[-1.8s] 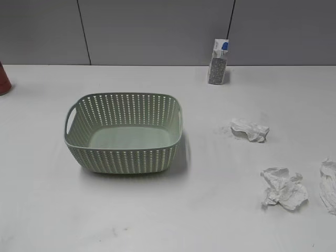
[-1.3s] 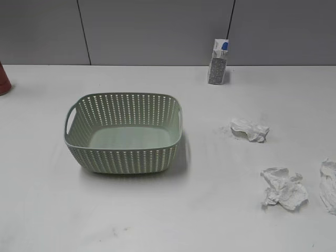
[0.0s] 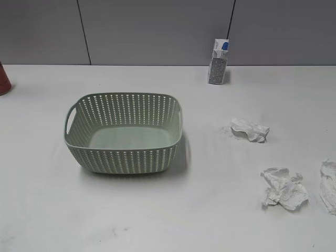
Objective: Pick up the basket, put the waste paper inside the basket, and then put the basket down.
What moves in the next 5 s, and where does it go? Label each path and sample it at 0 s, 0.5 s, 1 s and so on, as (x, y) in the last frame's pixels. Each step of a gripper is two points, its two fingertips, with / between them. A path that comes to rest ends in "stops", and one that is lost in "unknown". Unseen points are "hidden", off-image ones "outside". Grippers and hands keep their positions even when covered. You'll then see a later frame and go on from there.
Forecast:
green perforated plastic basket: (124, 132) (124, 132) (124, 132) (124, 132) (123, 132) (119, 127) (114, 112) (113, 113) (112, 115) (115, 115) (121, 115)
small crumpled white paper: (250, 130) (250, 130) (250, 130) (250, 130) (250, 130) (250, 130) (250, 130) (250, 130) (246, 122) (210, 96) (143, 78)
robot's left gripper: outside outside (34, 101)/(63, 104) (70, 130)/(93, 132) (72, 136)/(83, 137) (73, 119)/(74, 119) (64, 108)/(65, 108) (64, 108)/(64, 108) (62, 111)/(62, 111) (66, 109)/(66, 109) (74, 114)/(74, 114)
robot's right gripper: outside outside outside outside outside outside outside (245, 115)/(266, 114) (241, 132)/(246, 131) (212, 71)/(213, 71) (133, 83)/(147, 77)

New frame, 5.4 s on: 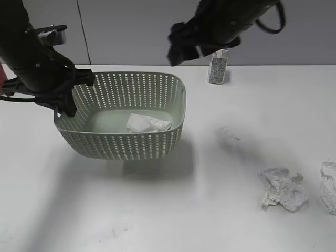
green perforated plastic basket: (121, 115) (120, 116) (119, 116) (119, 116) (119, 116) (119, 116) (120, 115) (120, 115) (120, 115) (120, 117) (125, 126)
small crumpled white paper: (148, 124) (147, 125) (146, 126) (146, 126) (145, 126) (145, 126) (145, 125) (145, 125) (144, 126) (144, 128) (147, 136)
crumpled white paper: (330, 187) (330, 187) (332, 180) (224, 125) (135, 96) (116, 124) (117, 123) (116, 123) (116, 124) (116, 126) (120, 134)
large crumpled white paper: (285, 189) (285, 189) (285, 189) (285, 189) (285, 189) (284, 190) (279, 169) (251, 95) (164, 36) (162, 80) (149, 123)
robot's left gripper: (74, 114)/(74, 114) (73, 114)/(74, 114) (72, 114)/(72, 114) (72, 114)/(72, 114) (72, 114)/(72, 114) (72, 114)/(72, 114) (73, 112)/(73, 112) (73, 113)/(73, 113) (72, 113)/(72, 113) (72, 113)/(72, 113) (81, 125)/(81, 125)
robot's right gripper: (172, 61)/(201, 53) (314, 150)/outside (327, 184)/outside (237, 24)/(238, 24) (122, 96)/(143, 90) (236, 102)/(263, 94) (268, 199)/(292, 192) (244, 88)/(246, 87) (126, 81)/(137, 78) (177, 56)/(202, 46) (290, 54)/(318, 51)

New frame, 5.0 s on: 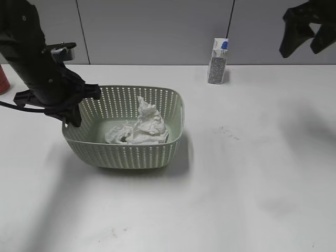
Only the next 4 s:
robot's left gripper: (80, 125)/(80, 125) (86, 123)/(89, 123) (68, 115)/(100, 114) (14, 87)/(48, 88) outside outside stops
robot's right gripper: (283, 53)/(311, 50) outside outside outside outside outside outside stops

